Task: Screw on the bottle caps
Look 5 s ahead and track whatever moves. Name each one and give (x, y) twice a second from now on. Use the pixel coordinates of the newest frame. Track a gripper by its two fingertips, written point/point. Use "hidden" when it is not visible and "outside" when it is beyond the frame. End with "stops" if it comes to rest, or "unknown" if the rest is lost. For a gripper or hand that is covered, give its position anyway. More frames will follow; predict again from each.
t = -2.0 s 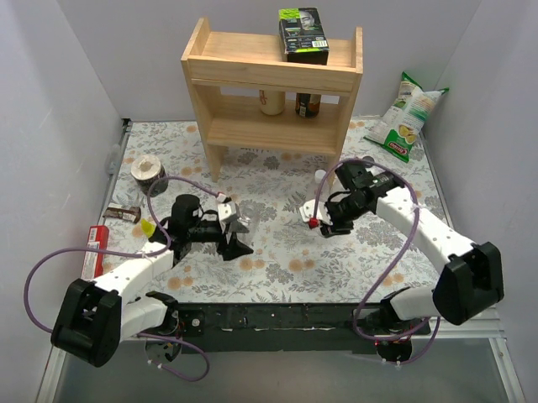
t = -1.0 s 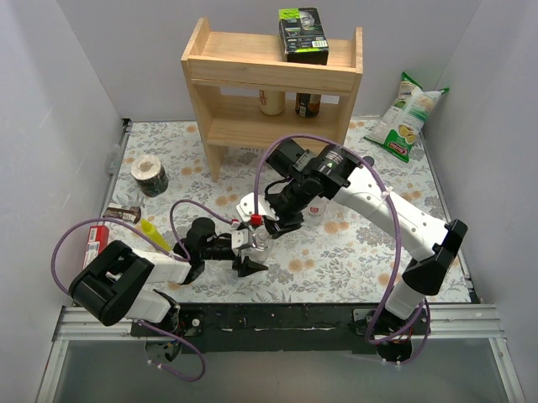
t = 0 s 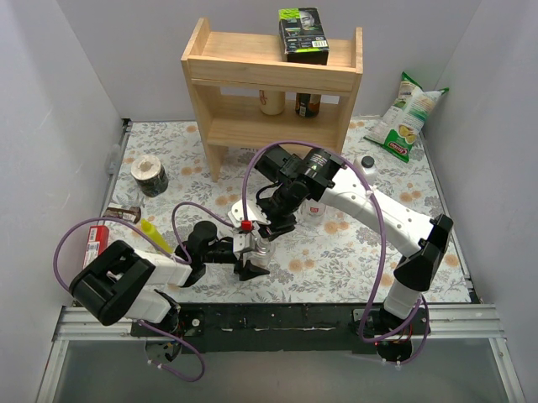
clear plastic bottle: (261, 250) (261, 251) (261, 251) (261, 251) (262, 245) (263, 238) (263, 231) (263, 224) (262, 220) (261, 217) (260, 215)
white bottle cap: hidden hidden hidden hidden hidden hidden (265, 216) (265, 206) (265, 200) (263, 197) (261, 195)
robot's left gripper: (269, 249)/(270, 270) (269, 248)/(271, 268) (268, 248)/(270, 269) (268, 248)/(270, 269) (266, 250)/(269, 271) (268, 248)/(270, 269) (272, 239)/(275, 259) (272, 237)/(276, 255) (272, 231)/(278, 249) (270, 227)/(277, 244) (267, 222)/(274, 238)
robot's right gripper: (269, 240)/(262, 230) (267, 245)/(260, 235) (269, 240)/(263, 230) (267, 245)/(260, 235) (268, 245)/(261, 235) (271, 249)/(257, 224) (274, 198)/(274, 173) (265, 213)/(257, 192) (266, 214)/(257, 194) (268, 218)/(261, 197) (281, 228)/(274, 206)

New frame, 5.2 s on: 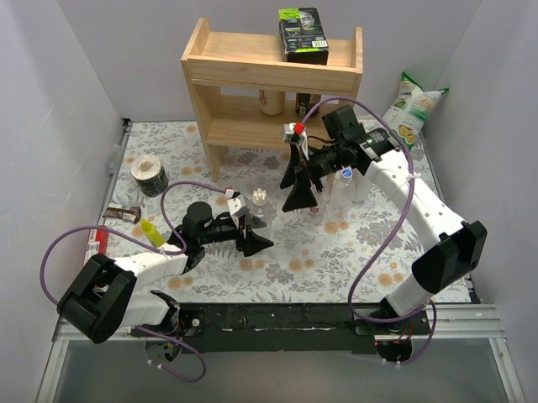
white bottle cap: (260, 195) (263, 193) (263, 191) (261, 187) (263, 188) (266, 190) (262, 186) (266, 187) (270, 189) (279, 192) (285, 200)
robot's left gripper: (268, 226)/(274, 242) (271, 224)/(276, 241) (271, 223)/(277, 240) (268, 219)/(274, 235) (270, 222)/(275, 238) (271, 223)/(277, 238) (266, 216)/(273, 231) (272, 222)/(277, 238) (273, 223)/(278, 239) (271, 219)/(276, 235) (270, 223)/(272, 240)
robot's right gripper: (281, 209)/(279, 188) (264, 206)/(257, 187) (268, 214)/(261, 195) (282, 220)/(279, 197) (265, 204)/(262, 185) (264, 212)/(259, 191) (278, 217)/(276, 194) (267, 198)/(264, 179) (267, 206)/(263, 186) (279, 211)/(278, 186) (288, 197)/(284, 165)

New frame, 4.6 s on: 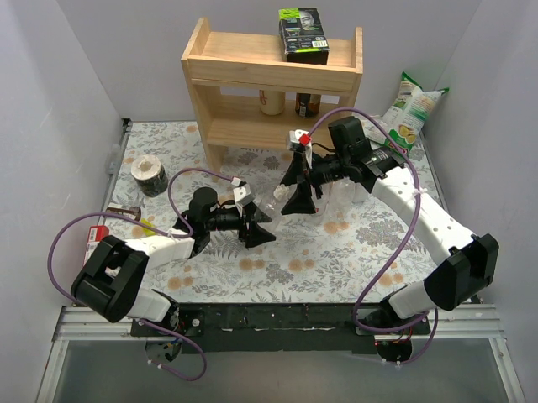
clear plastic bottle: (268, 211) (266, 217) (265, 222) (264, 225) (264, 222) (265, 215) (265, 219) (263, 221) (263, 221) (264, 214) (263, 202)
white bottle cap: (281, 192) (286, 201) hidden hidden hidden hidden (283, 208) (284, 215) (284, 217) hidden (278, 187)
robot's left gripper: (271, 220)/(276, 235) (270, 225)/(270, 242) (266, 234)/(265, 251) (265, 234)/(264, 252) (266, 233)/(266, 251) (253, 221)/(260, 238) (261, 226)/(264, 245) (265, 226)/(264, 246) (265, 226)/(264, 246) (260, 216)/(263, 235) (257, 203)/(264, 222)
robot's right gripper: (281, 212)/(279, 187) (291, 200)/(284, 167) (297, 235)/(280, 211) (294, 231)/(282, 215) (285, 219)/(284, 218) (279, 205)/(279, 202) (298, 205)/(292, 178) (301, 230)/(288, 202) (289, 228)/(280, 212) (274, 202)/(274, 201) (274, 178)/(275, 173)

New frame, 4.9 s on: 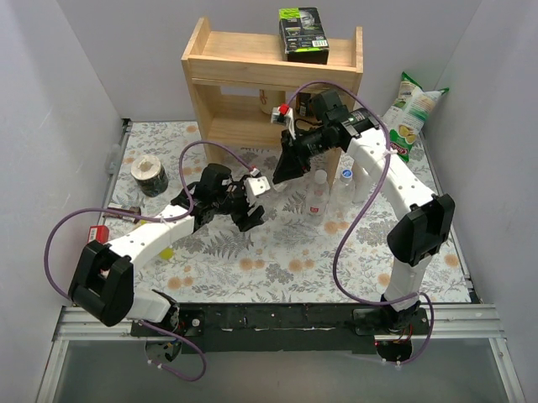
clear plastic bottle: (263, 200) (259, 220) (259, 219) (259, 219) (259, 215) (260, 199) (256, 210) (254, 217) (254, 217) (251, 205) (253, 199)
white bottle cap: (278, 184) (278, 209) (279, 209) (279, 208) (278, 207) hidden hidden (274, 207) (272, 207) (266, 190) (269, 183)
robot's left gripper: (256, 204)/(264, 222) (256, 227)/(257, 246) (260, 223)/(259, 243) (259, 224)/(259, 244) (259, 221)/(260, 241) (244, 195)/(254, 213) (247, 221)/(249, 239) (252, 228)/(250, 246) (253, 228)/(251, 247) (243, 207)/(249, 226) (242, 195)/(251, 215)
robot's right gripper: (273, 179)/(274, 176) (295, 208)/(286, 180) (290, 224)/(278, 197) (283, 220)/(275, 203) (277, 213)/(273, 201) (271, 186)/(276, 179) (295, 209)/(289, 175) (286, 223)/(273, 195) (277, 217)/(270, 205) (267, 199)/(264, 188) (272, 181)/(273, 163)

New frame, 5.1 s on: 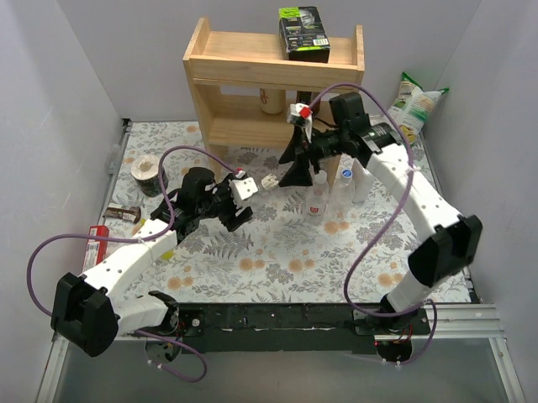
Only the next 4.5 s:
clear plastic bottle: (253, 198) (258, 204) (258, 201) (257, 197) (268, 196) (275, 204) stops
robot's left gripper: (243, 197)/(252, 217) (254, 208)/(260, 228) (256, 208)/(262, 227) (250, 201)/(262, 228) (227, 214)/(241, 240) (227, 216)/(241, 242) stops
robot's right gripper: (278, 183)/(278, 162) (276, 190)/(274, 168) (268, 187)/(265, 178) (265, 181)/(265, 173) (271, 175)/(272, 167) (273, 185)/(274, 177) (270, 193)/(271, 184) (272, 196)/(273, 187) (270, 196)/(273, 174) unknown

